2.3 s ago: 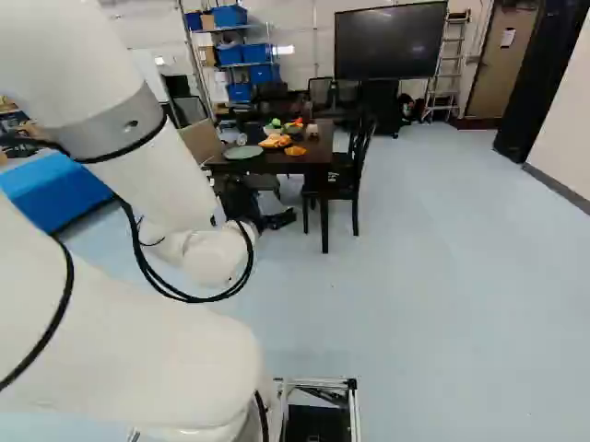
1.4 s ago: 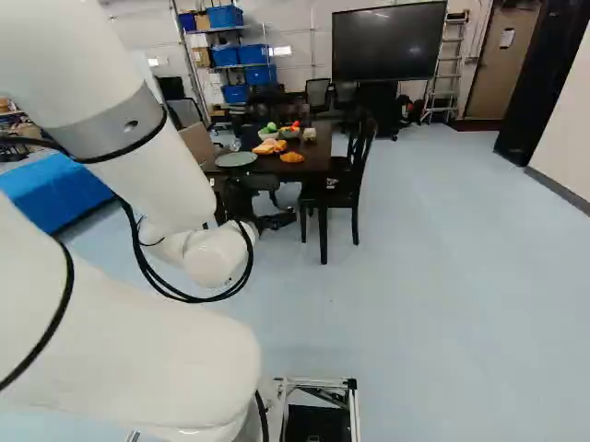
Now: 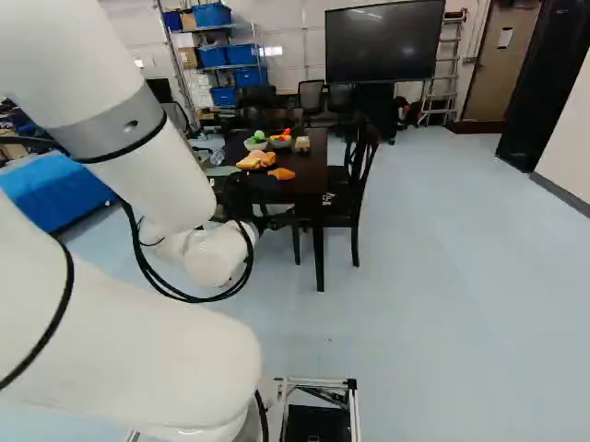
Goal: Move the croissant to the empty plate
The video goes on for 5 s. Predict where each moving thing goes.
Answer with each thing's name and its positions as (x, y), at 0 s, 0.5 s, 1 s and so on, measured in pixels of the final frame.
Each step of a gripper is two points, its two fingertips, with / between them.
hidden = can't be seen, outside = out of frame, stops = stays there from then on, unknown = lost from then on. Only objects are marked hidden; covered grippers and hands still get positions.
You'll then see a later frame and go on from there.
golden croissant: (281, 174) (281, 178) (280, 183) (280, 187) (278, 191) (276, 196) (274, 201) (274, 203) stops
black gripper with orange fingertips: (242, 214)/(294, 213) (242, 214)/(294, 213) (242, 214)/(294, 213) (242, 214)/(294, 213) (242, 214)/(294, 213) (242, 214)/(294, 213) (242, 214)/(294, 213) (242, 212)/(294, 211) (242, 209)/(293, 208) (243, 201)/(293, 199) (246, 193)/(292, 192)

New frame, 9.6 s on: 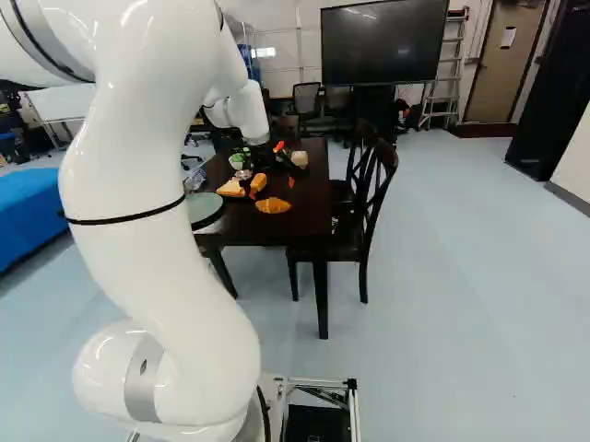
black gripper with orange fingertips: (254, 199)/(291, 188) (256, 201)/(289, 185) (258, 202)/(286, 182) (260, 203)/(282, 181) (262, 203)/(279, 180) (260, 203)/(277, 179) (261, 208)/(277, 185) (262, 211)/(277, 188) (262, 213)/(277, 190) (263, 213)/(277, 191) (265, 212)/(276, 195)

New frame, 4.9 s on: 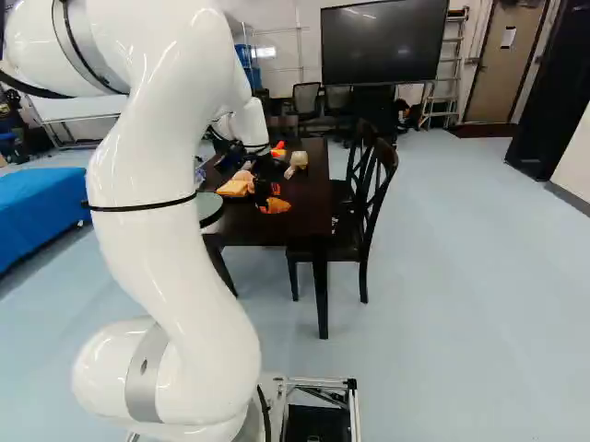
golden croissant: (273, 205) (273, 205) (273, 205) (272, 202) (272, 200) (270, 192) (264, 181) (252, 172) (238, 170) (225, 171) (212, 172)
black gripper with orange fingertips: (265, 212)/(277, 194) (266, 211)/(276, 196) (267, 209)/(275, 197) (266, 206)/(274, 194) (265, 203)/(274, 192) (263, 195)/(272, 183) (257, 185)/(266, 173) (245, 176)/(254, 164) (232, 174)/(240, 162) (218, 175)/(226, 163) (205, 176)/(212, 164)

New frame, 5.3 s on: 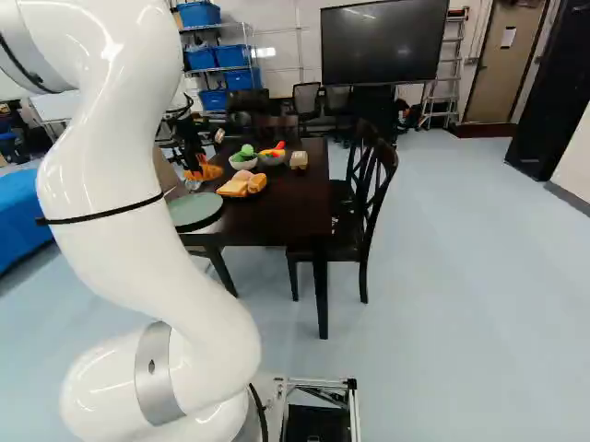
golden croissant: (204, 173) (195, 179) (193, 187) (194, 195) (195, 202) (197, 204) stops
black gripper with orange fingertips: (197, 177)/(204, 165) (190, 181)/(197, 170) (188, 189)/(195, 178) (190, 197)/(195, 187) (192, 204)/(198, 193) (191, 202)/(199, 186) (190, 199)/(199, 179) (196, 193)/(206, 171) (206, 186)/(216, 162) (217, 182)/(230, 157) (230, 182)/(244, 157)

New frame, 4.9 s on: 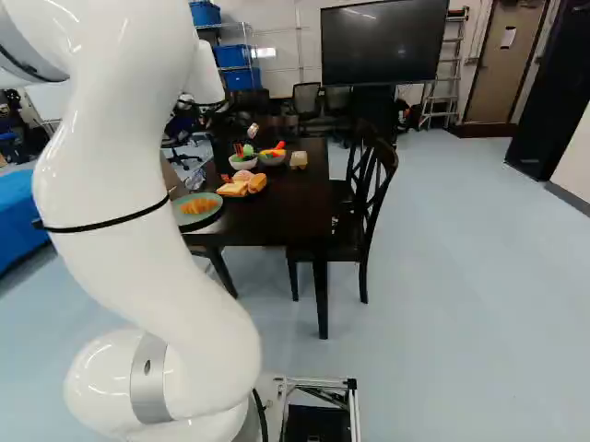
black gripper with orange fingertips: (228, 181)/(241, 157) (239, 183)/(255, 157) (250, 186)/(268, 159) (260, 192)/(280, 163) (269, 198)/(290, 166) (270, 200)/(292, 169) (270, 203)/(294, 172) (269, 207)/(295, 176) (265, 212)/(297, 180) (262, 215)/(297, 187) (257, 218)/(297, 194)

